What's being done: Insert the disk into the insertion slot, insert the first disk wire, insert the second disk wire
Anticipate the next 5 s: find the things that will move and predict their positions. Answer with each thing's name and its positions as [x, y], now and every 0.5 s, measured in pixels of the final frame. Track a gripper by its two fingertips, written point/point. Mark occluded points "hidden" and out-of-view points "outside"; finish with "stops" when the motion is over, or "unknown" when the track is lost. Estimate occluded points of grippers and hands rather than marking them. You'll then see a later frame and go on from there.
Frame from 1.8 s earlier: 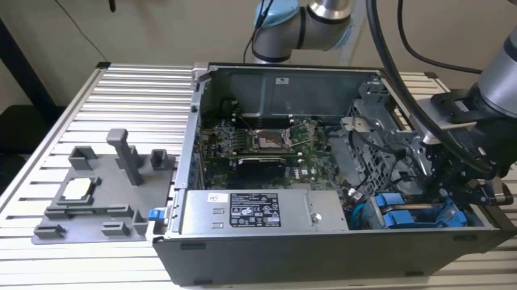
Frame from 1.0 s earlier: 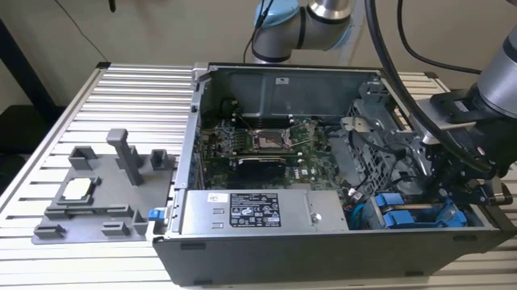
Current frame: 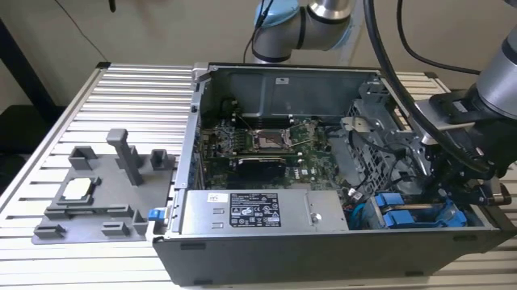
gripper: [428, 190]/[431, 196] [427, 191]/[430, 197] [426, 192]/[429, 198] [425, 189]/[431, 201] [426, 185]/[434, 200] [429, 182]/[437, 196] [432, 178]/[441, 193] [436, 174]/[445, 189] [441, 170]/[450, 185] stops

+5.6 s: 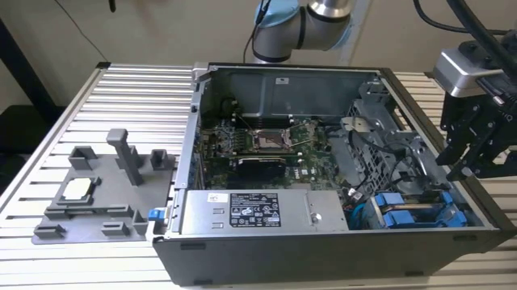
gripper: [442, 165]/[452, 179] [441, 161]/[450, 175] [442, 157]/[451, 171] [440, 153]/[450, 167] [436, 148]/[445, 162] [428, 146]/[437, 159] [421, 143]/[429, 157] [414, 142]/[422, 155] [409, 142]/[417, 155] [404, 144]/[412, 156] [400, 144]/[408, 156]

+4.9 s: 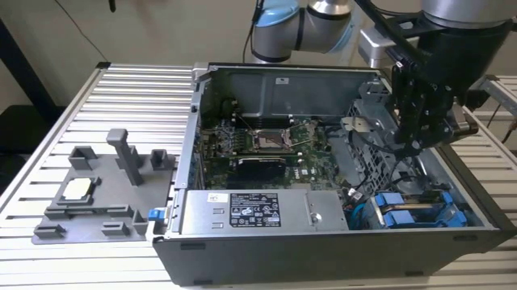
gripper: [400, 144]/[408, 156] [397, 145]/[406, 157] [395, 147]/[403, 159] [392, 149]/[401, 161] [392, 151]/[401, 163] [391, 151]/[400, 162] [391, 151]/[400, 163] [391, 151]/[400, 163] [392, 152]/[399, 163] [393, 154]/[398, 161] [394, 156]/[396, 159]

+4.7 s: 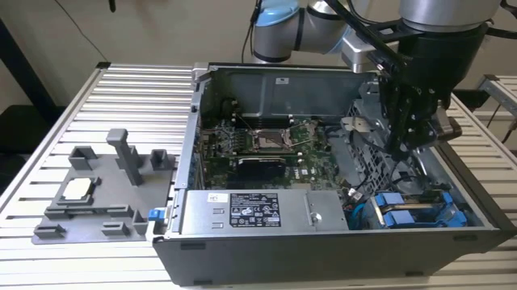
black disk cable with connector: [373, 146] [375, 144] [375, 144] [376, 144] [377, 145] [381, 147] [385, 149] [389, 151] stops
gripper: [393, 154]/[398, 161] [394, 156]/[396, 159] [394, 156]/[396, 159] [394, 156]/[396, 159] [398, 158]/[400, 161] [404, 164]/[407, 168] [412, 172]/[414, 176] [420, 179]/[423, 183] [427, 187]/[430, 191] [429, 190]/[432, 194] [429, 190]/[432, 194]

